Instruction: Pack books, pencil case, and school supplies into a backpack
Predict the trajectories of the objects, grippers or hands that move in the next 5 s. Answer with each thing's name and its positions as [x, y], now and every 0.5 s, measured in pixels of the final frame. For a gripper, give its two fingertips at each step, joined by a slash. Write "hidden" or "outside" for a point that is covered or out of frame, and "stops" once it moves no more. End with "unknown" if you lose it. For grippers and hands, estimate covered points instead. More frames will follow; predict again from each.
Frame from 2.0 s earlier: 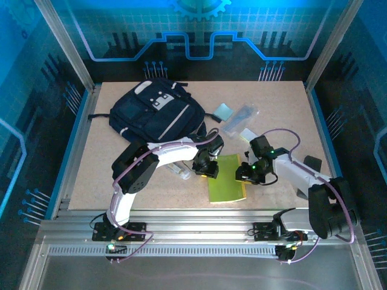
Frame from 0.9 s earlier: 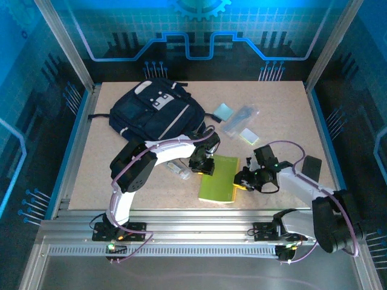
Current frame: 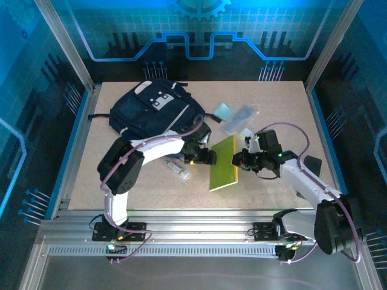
green notebook with yellow spine: [223, 163] [221, 123] [215, 118] [208, 114] [202, 110] [195, 109] [192, 111] [192, 112] [221, 110] [242, 118] [243, 121]
left gripper: [212, 163]/[207, 163] [205, 117]/[203, 123] [201, 117]/[199, 122] [197, 116]/[196, 120] [192, 113]/[191, 117] [189, 113]/[188, 117] [187, 115]/[186, 119] [186, 117]/[186, 120] [197, 120]/[194, 126] [196, 135]/[192, 137] [193, 132]/[189, 132]
right gripper: [232, 163]/[235, 166] [233, 126]/[236, 129] [227, 121]/[230, 124] [221, 120]/[225, 126] [213, 125]/[222, 136] [204, 124]/[212, 138] [198, 121]/[204, 134] [200, 121]/[204, 128] [227, 120]/[230, 125] [248, 128]/[251, 132] [249, 132]/[252, 136]

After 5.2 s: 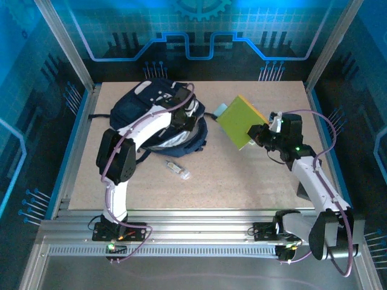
green notebook with yellow spine: [241, 122] [211, 127] [190, 117] hidden hidden hidden hidden hidden hidden hidden hidden
navy blue backpack: [160, 117] [167, 118] [169, 119] [171, 120] [173, 120] stops
left gripper: [191, 129]/[188, 129] [188, 108]/[185, 109] [187, 108]/[184, 109] [189, 108]/[186, 109] [202, 105]/[197, 109] [182, 116]/[177, 123] [159, 134]/[154, 142] [153, 142]/[149, 150] [154, 144]/[151, 149] [156, 146]/[154, 151] [157, 147]/[154, 151]
right gripper: [248, 133]/[251, 137] [220, 134]/[223, 138] [192, 124]/[195, 127] [183, 123]/[186, 127] [215, 120]/[219, 125] [218, 127]/[223, 131] [202, 139]/[207, 142] [190, 147]/[195, 150] [172, 153]/[176, 156] [161, 154]/[165, 157] [159, 153]/[163, 157]

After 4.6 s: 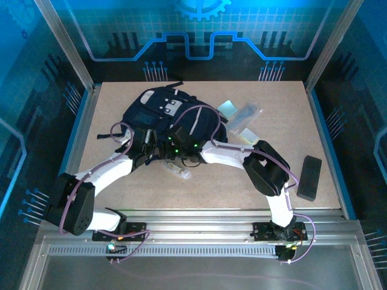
navy blue backpack: [174, 123] [174, 122] [173, 122] [173, 122] [171, 120] [169, 118] [170, 116] [171, 113] [174, 112] stops
left gripper: [157, 147]/[154, 151] [157, 147]/[154, 151] [157, 146]/[155, 151] [157, 146]/[155, 151] [157, 143]/[155, 148] [157, 140]/[155, 145] [151, 132]/[149, 136] [145, 124]/[143, 127] [153, 119]/[143, 140] [160, 138]/[153, 152] [163, 140]/[160, 145]
right gripper: [160, 153]/[164, 157] [159, 153]/[163, 156] [159, 152]/[162, 156] [158, 152]/[161, 155] [166, 149]/[168, 153] [173, 146]/[175, 150] [180, 145]/[182, 150] [187, 144]/[190, 150] [165, 138]/[167, 145] [165, 142]/[167, 148] [180, 146]/[182, 152]

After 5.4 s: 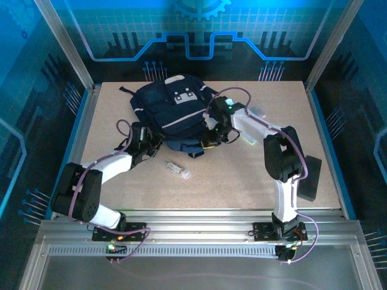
left gripper: [163, 138]/[160, 143] [154, 134]/[151, 138] [143, 118]/[135, 135] [152, 137]/[143, 156] [153, 140]/[148, 151] [152, 140]/[149, 145] [152, 139]/[149, 145] [149, 136]/[144, 144] [153, 130]/[144, 144] [155, 138]/[148, 148] [151, 135]/[145, 144]
right gripper: [201, 143]/[203, 148] [207, 132]/[210, 136] [165, 143]/[167, 149] [160, 142]/[162, 148] [179, 134]/[181, 140] [198, 127]/[201, 131] [202, 124]/[205, 128] [202, 124]/[208, 128] [186, 114]/[193, 119] [183, 116]/[189, 121] [180, 117]/[188, 122]

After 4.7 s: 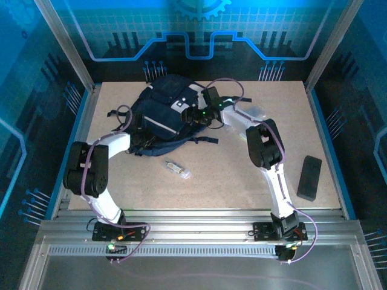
left gripper: [154, 138]/[147, 147] [150, 132]/[143, 142] [157, 123]/[149, 134] [154, 130]/[147, 144] [157, 128]/[148, 141] [163, 127]/[154, 140] [174, 130]/[167, 141] [185, 134]/[179, 143] [189, 135]/[184, 143] [187, 136]/[183, 143] [176, 139]/[173, 144]
right gripper: [181, 117]/[187, 122] [178, 117]/[188, 123] [186, 113]/[194, 117] [182, 117]/[189, 120] [181, 121]/[190, 124] [184, 123]/[192, 127] [193, 123]/[199, 126] [201, 122]/[205, 126] stops

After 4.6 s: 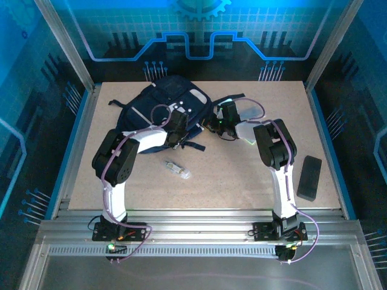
navy blue backpack: [165, 114] [165, 115] [165, 115] [168, 117] [171, 119] [172, 118] [175, 118] [178, 118] [184, 114] [184, 117] [182, 117]
left gripper: [187, 137]/[183, 143] [173, 140]/[170, 145] [160, 143]/[157, 146] [171, 140]/[168, 142] [183, 137]/[180, 139] [174, 136]/[171, 138] [161, 138]/[158, 140] [185, 135]/[182, 138] [204, 129]/[201, 132] [207, 139]/[204, 141] [188, 140]/[185, 143]
right gripper: [202, 123]/[205, 127] [202, 120]/[205, 124] [201, 117]/[204, 121] [196, 119]/[197, 123] [190, 122]/[190, 125] [192, 123]/[191, 126] [201, 118]/[199, 122] [213, 100]/[221, 111] [218, 111]/[229, 123] [210, 120]/[207, 125] [207, 120]/[204, 125]

